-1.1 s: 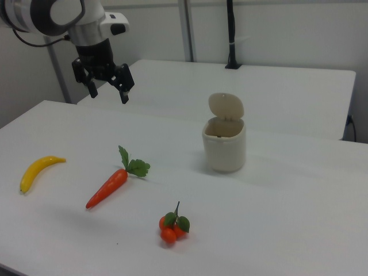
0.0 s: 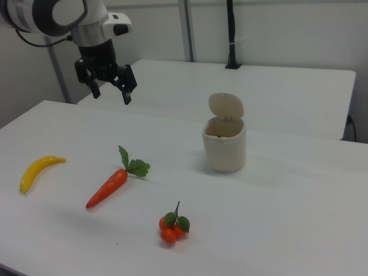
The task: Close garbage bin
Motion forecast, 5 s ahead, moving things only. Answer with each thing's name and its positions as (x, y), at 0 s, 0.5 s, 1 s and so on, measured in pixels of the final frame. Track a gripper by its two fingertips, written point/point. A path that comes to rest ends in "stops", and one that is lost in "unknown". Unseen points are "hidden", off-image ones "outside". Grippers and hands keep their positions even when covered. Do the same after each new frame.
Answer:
gripper: (128, 102)/(100, 97) (127, 102)/(100, 97) (120, 104)/(108, 102) (113, 104)/(113, 104) (123, 101)/(123, 101) (153, 85)/(152, 85) (180, 70)/(180, 69) (205, 67)/(205, 67) (227, 77)/(226, 77) (229, 86)/(229, 86) (229, 90)/(229, 90)

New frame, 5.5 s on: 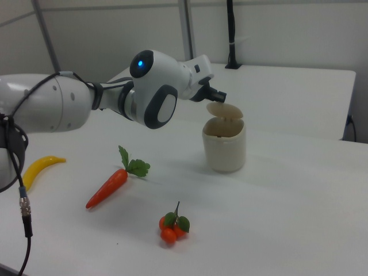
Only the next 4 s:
cream garbage bin lid: (225, 111) (224, 118) (224, 124) stops
gripper: (224, 99)/(224, 99) (219, 115)/(219, 115) (219, 129)/(219, 128) (219, 132)/(219, 132) (217, 128)/(217, 128) (189, 115)/(184, 113) (153, 113)/(131, 103) (120, 104)/(98, 94) (101, 105)/(79, 95)

